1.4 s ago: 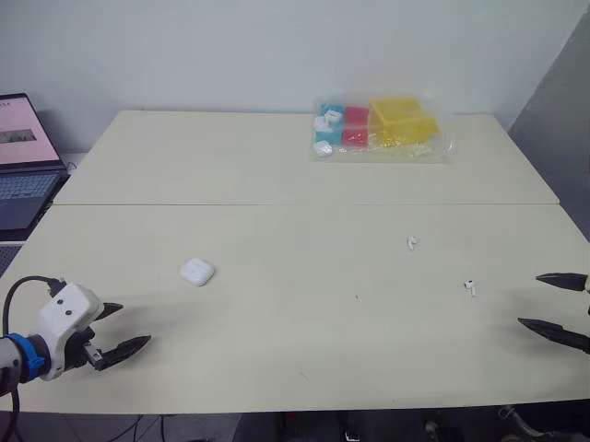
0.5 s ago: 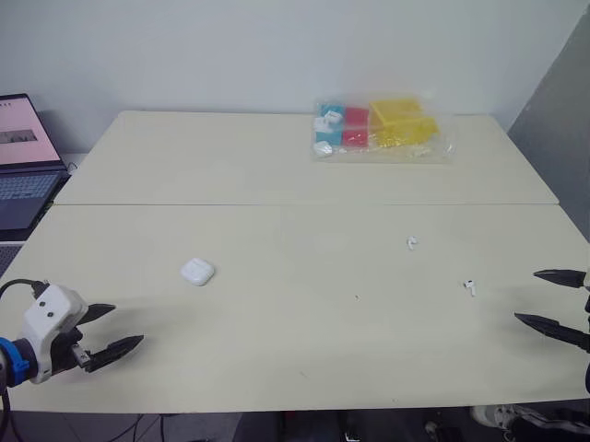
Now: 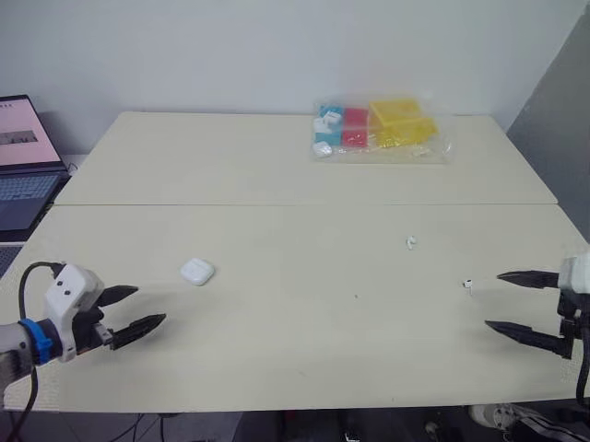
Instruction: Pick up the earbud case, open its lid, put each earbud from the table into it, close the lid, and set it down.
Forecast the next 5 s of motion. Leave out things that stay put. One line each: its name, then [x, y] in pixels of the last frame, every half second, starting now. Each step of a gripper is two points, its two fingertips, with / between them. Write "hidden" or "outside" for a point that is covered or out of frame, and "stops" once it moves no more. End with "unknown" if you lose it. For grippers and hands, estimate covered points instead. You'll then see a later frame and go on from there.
white earbud case: [197, 272] [199, 271] [200, 269] [200, 269] [197, 273] [234, 279] [318, 281] [338, 272] [343, 266] stops
left gripper: [139, 288]/[167, 315] [162, 276]/[188, 301] [186, 263]/[209, 287] [198, 256]/[219, 280] [193, 261]/[212, 283] [232, 266]/[245, 292] [323, 263]/[326, 299] [345, 254]/[343, 293] [349, 247]/[347, 288] [352, 248]/[350, 288] [352, 242]/[352, 294]
right gripper: [496, 276]/[484, 321] [460, 269]/[452, 318] [423, 262]/[421, 316] [401, 257]/[402, 312] [396, 256]/[397, 312] [397, 252]/[396, 307] [396, 259]/[383, 294] [361, 273]/[348, 289] [343, 275]/[332, 282] stops

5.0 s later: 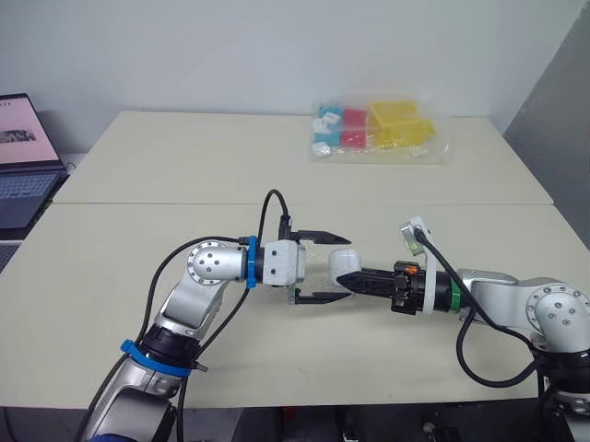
white earbud case: [345, 267] [354, 264] [364, 260] [367, 258] [364, 259] [364, 261] [359, 265] [355, 257] [362, 264] [358, 267] [361, 271]
left gripper: [352, 242]/[352, 294] [351, 240]/[356, 288] [350, 238]/[361, 282] [351, 238]/[365, 279] [355, 245]/[366, 275] [355, 253]/[363, 270] [350, 258]/[359, 274] [349, 255]/[357, 268] [355, 260]/[363, 275] [351, 265]/[358, 281] [354, 271]/[360, 288]
right gripper: [340, 275]/[336, 279] [352, 265]/[349, 275] [364, 255]/[363, 270] [369, 249]/[369, 268] [366, 250]/[366, 269] [371, 247]/[373, 272] [388, 229]/[395, 275] [379, 207]/[379, 262] [366, 219]/[362, 268] [368, 215]/[365, 265] [396, 218]/[386, 262]

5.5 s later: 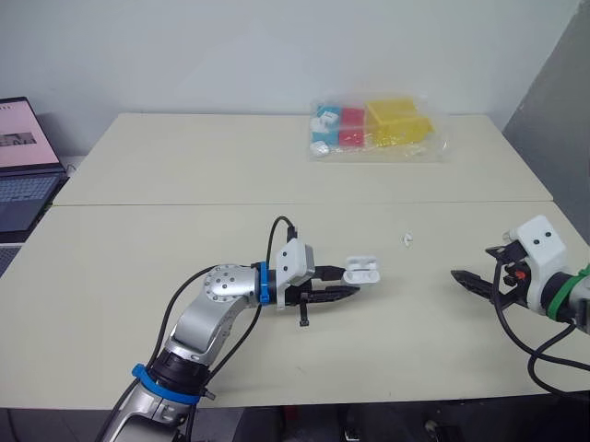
white earbud case: [361, 272] [360, 274] [358, 277] [356, 279] [353, 284] [352, 287] [351, 287] [353, 286] [356, 288] [356, 288] [355, 281]
white earbud: hidden hidden hidden hidden [452, 310] [464, 303] [472, 306] [471, 306] [471, 306] [466, 300] [453, 286]
left gripper: [354, 273]/[360, 289] [352, 275]/[359, 291] [350, 277]/[357, 293] [348, 280]/[355, 296] [346, 284]/[352, 300] [344, 287]/[351, 303] [344, 288]/[350, 305] [345, 287]/[352, 303] [349, 289]/[354, 306] [348, 289]/[354, 305] [348, 282]/[354, 297]
right gripper: [485, 250]/[451, 272] [480, 258]/[454, 274] [475, 267]/[457, 277] [470, 276]/[460, 279] [452, 298]/[448, 308] [457, 297]/[458, 309] [460, 288]/[465, 317] [470, 283]/[471, 317] [467, 286]/[462, 318] [461, 288]/[457, 309] [448, 281]/[447, 292]

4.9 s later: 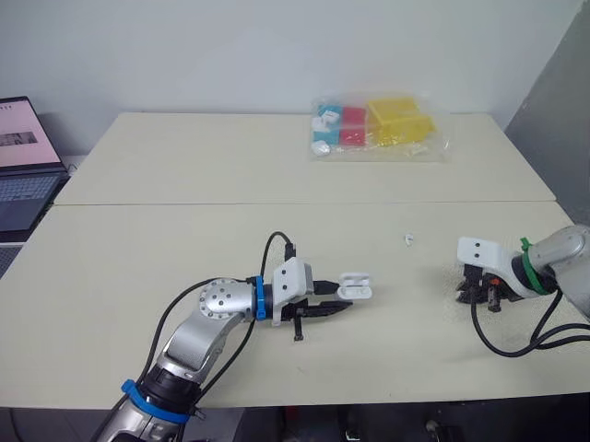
white earbud case: [355, 287] [354, 258] [353, 228] [353, 216] [352, 218] [350, 219] [346, 221] [344, 225] [345, 227] stops
white earbud: [462, 294] [420, 254] [378, 214] [362, 202] [363, 208] [360, 215] [355, 220] [353, 224] [354, 227] stops
left gripper: [348, 287]/[353, 303] [348, 259]/[355, 273] [348, 231]/[358, 243] [347, 220]/[358, 232] [346, 221]/[357, 233] [345, 222]/[355, 235] [340, 225]/[350, 237] [338, 228]/[348, 240] [338, 230]/[349, 243] stops
right gripper: [456, 289]/[455, 300] [417, 247]/[412, 258] [377, 205]/[369, 216] [364, 193]/[354, 203] [364, 199]/[355, 210] [367, 204]/[352, 221] [399, 207]/[377, 232] [425, 218]/[399, 237] [427, 230]/[402, 239] [421, 233]/[404, 239] [428, 243]/[422, 249]

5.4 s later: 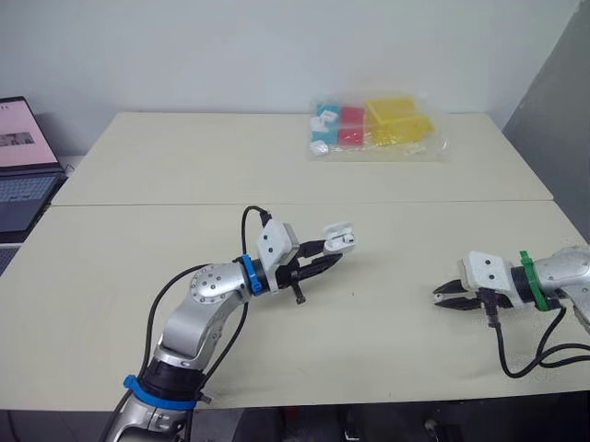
white earbud case: [339, 239] [336, 245] [337, 246] [340, 248] [342, 250] [342, 250] [342, 249] [349, 227] [348, 221] stops
white earbud: [348, 239] [346, 244] [347, 246] [349, 248] [351, 250] [351, 249] [351, 248] [359, 226] hidden hidden hidden
white earbud: [441, 297] [456, 309] [459, 310] [459, 310] [458, 309] [453, 295] [444, 273] [375, 208] [344, 188] [344, 205] [343, 211]
left gripper: [333, 241]/[343, 254] [330, 247]/[340, 261] [332, 249]/[342, 262] [334, 250]/[344, 264] [336, 252]/[346, 266] [336, 252]/[346, 265] [336, 250]/[346, 263] [344, 230]/[355, 242] [344, 224]/[355, 236] stops
right gripper: [432, 292]/[434, 304] [447, 305]/[452, 317] [442, 289]/[457, 329] [449, 289]/[455, 325] [456, 288]/[454, 320] [451, 283]/[449, 302] [442, 267]/[440, 280] [374, 201]/[367, 215] [345, 180]/[333, 192] [345, 197]/[334, 209] [344, 203]/[333, 214]

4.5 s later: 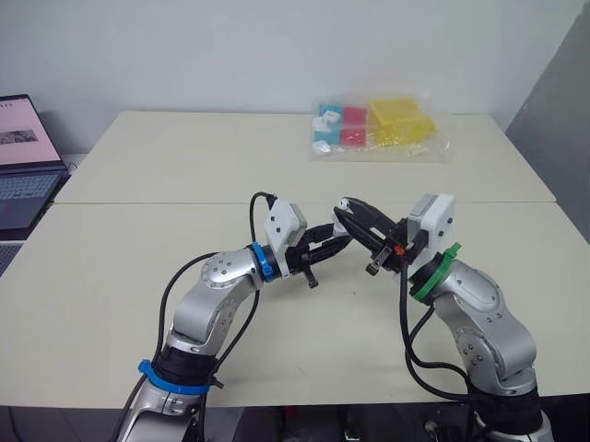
white earbud case: [347, 221] [346, 222] [345, 222] [345, 223] [344, 223] [344, 223] [346, 224] [348, 226] [356, 233] [359, 240] [357, 245]
white earbud: hidden hidden hidden hidden hidden hidden [354, 223] [358, 225] [365, 232] [369, 237] hidden
white earbud: [344, 205] [343, 211] [341, 216] [340, 220] [340, 222] [339, 224] [342, 226] [344, 229] [350, 236] [354, 239] hidden
left gripper: [342, 224]/[352, 237] [341, 225]/[351, 238] [340, 226]/[350, 239] [339, 227]/[349, 239] [339, 227]/[349, 239] [339, 227]/[349, 239] [340, 227]/[351, 240] [342, 228]/[353, 241] [348, 234]/[358, 248] [351, 238]/[361, 253] [349, 241]/[358, 256]
right gripper: [345, 197]/[334, 209] [344, 203]/[333, 214] [343, 209]/[332, 219] [342, 214]/[329, 224] [342, 214]/[321, 232] [342, 215]/[313, 240] [365, 194]/[339, 221] [391, 164]/[370, 194] [368, 197]/[360, 211] [359, 220]/[359, 224] [369, 226]/[369, 230]

